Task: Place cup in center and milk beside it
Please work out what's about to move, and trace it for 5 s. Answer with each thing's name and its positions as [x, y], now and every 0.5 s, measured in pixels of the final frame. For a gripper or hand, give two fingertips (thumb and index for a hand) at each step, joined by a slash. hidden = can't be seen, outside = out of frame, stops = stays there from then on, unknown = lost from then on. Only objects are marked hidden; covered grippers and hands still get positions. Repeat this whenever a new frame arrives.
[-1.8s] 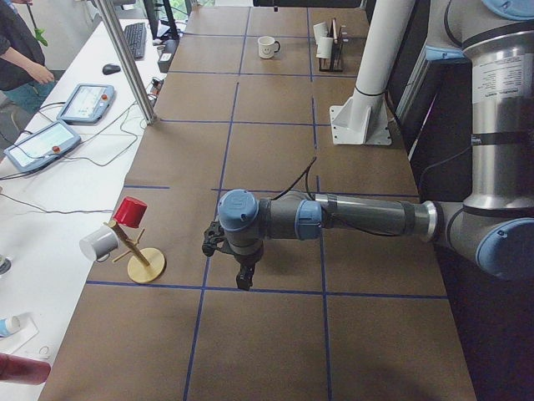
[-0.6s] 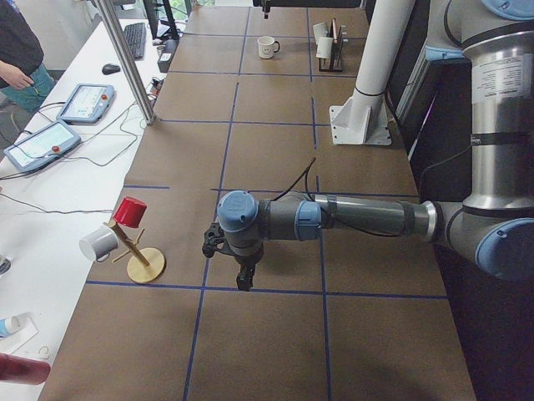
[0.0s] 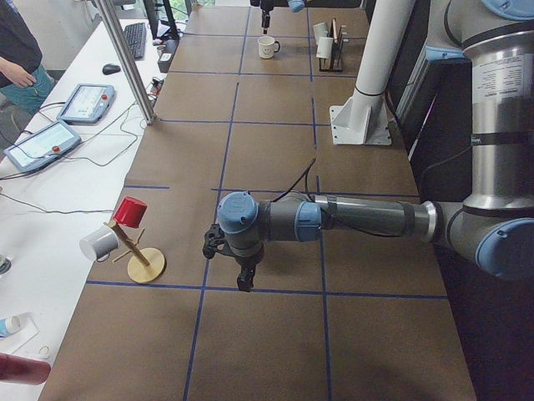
white mug with dark handle: [268, 48] [268, 48] [268, 48] [262, 52] [251, 62] [245, 76] [244, 94] [245, 104] [245, 108] stops
person's hand: [34, 79]/[33, 84] [39, 79]/[37, 85] [44, 80]/[41, 86] [45, 81]/[42, 87] [43, 83]/[40, 90] [43, 84]/[40, 90] [44, 83]/[42, 89] [43, 83]/[40, 89] [39, 83]/[36, 90] [35, 88]/[32, 94] [30, 92]/[28, 98]
robot's right gripper: [267, 36]/[265, 30] [269, 44]/[267, 38] [268, 47]/[268, 45] [265, 48]/[265, 47] [249, 55]/[249, 54] [246, 78]/[246, 77] [248, 96]/[248, 96] [248, 103]/[249, 102] [249, 106]/[250, 104] [239, 98]/[245, 90] [227, 65]/[232, 56]

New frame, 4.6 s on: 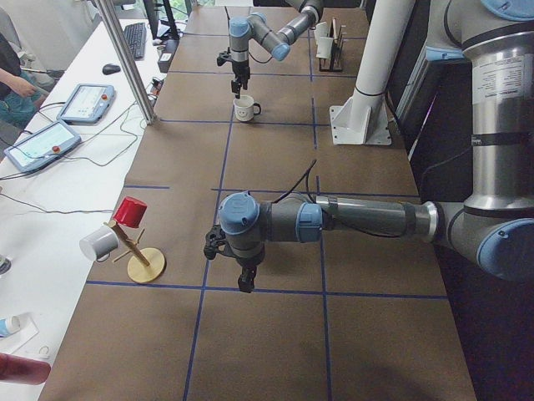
blue and white milk carton: hidden hidden hidden [239, 216] [239, 216] [239, 216] [239, 216] [239, 215] [239, 215] [238, 183] [236, 148]
person's hand: [34, 89]/[32, 94] [30, 93]/[27, 99] [25, 98]/[22, 104] [23, 96]/[20, 102] [25, 89]/[22, 94] [27, 81]/[24, 85] outside outside [28, 87]/[25, 94] [23, 92]/[20, 98] [17, 97]/[14, 103]
robot's left gripper: [250, 286]/[258, 256] [239, 279]/[249, 250] [224, 266]/[236, 238] [217, 243]/[228, 217] [219, 219]/[226, 193] [228, 208]/[232, 185] [233, 212]/[236, 189] [238, 218]/[241, 197] [238, 216]/[241, 201] [225, 182]/[227, 173] [222, 131]/[223, 124]
robot's right gripper: [236, 93]/[243, 85] [225, 58]/[229, 49] [231, 24]/[231, 17] [255, 10]/[253, 3] [275, 5]/outside stops

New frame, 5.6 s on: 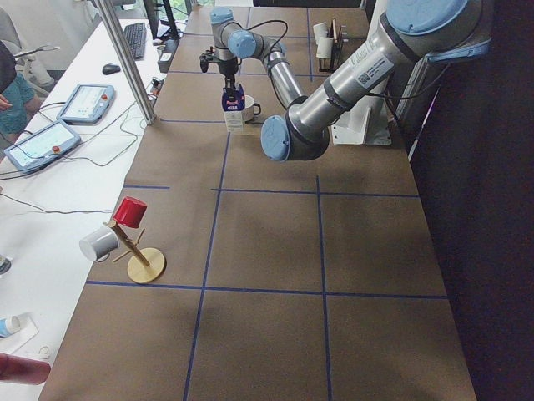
blue and white milk carton: [234, 109] [238, 111] [241, 113] stops
robot's left gripper: [235, 103]/[235, 97] [242, 107]/[243, 101] [242, 108]/[243, 101] [232, 101]/[234, 89] [215, 122]/[223, 107] [207, 193]/[220, 173] [237, 258]/[247, 233] [255, 287]/[262, 259] [261, 298]/[268, 269] stops

